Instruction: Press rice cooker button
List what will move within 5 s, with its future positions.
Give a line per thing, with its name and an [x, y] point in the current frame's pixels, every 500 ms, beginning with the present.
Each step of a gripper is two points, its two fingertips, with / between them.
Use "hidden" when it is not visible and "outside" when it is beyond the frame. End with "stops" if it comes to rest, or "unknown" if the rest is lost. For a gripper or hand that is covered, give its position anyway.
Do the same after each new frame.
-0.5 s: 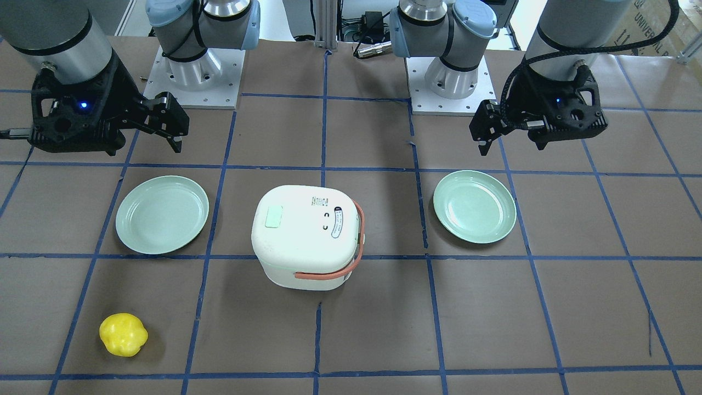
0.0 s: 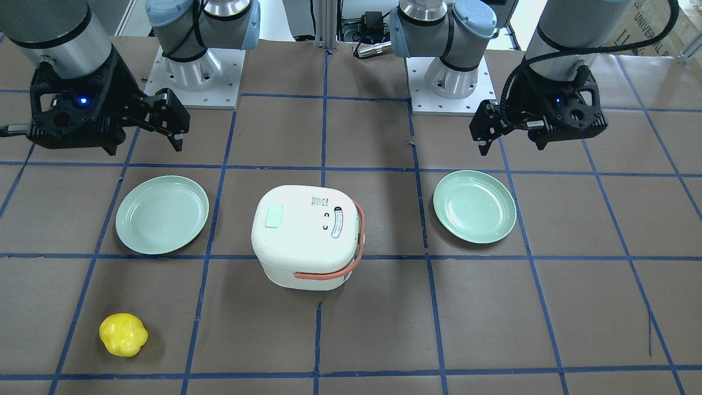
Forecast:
white rice cooker lid: [306, 227] [306, 227] [306, 227] [306, 227] [306, 227] [306, 227] [306, 227] [306, 227] [306, 226] [306, 225] [331, 208]
robot's right gripper: [177, 148]/[117, 150] [215, 164]/[158, 166] [272, 203]/[246, 204] [265, 212]/[264, 212] [266, 215]/[265, 215] [270, 218]/[270, 218] [271, 222]/[271, 222] [271, 223]/[271, 223] [271, 222]/[270, 222] [270, 221]/[269, 221] [265, 210]/[231, 210]

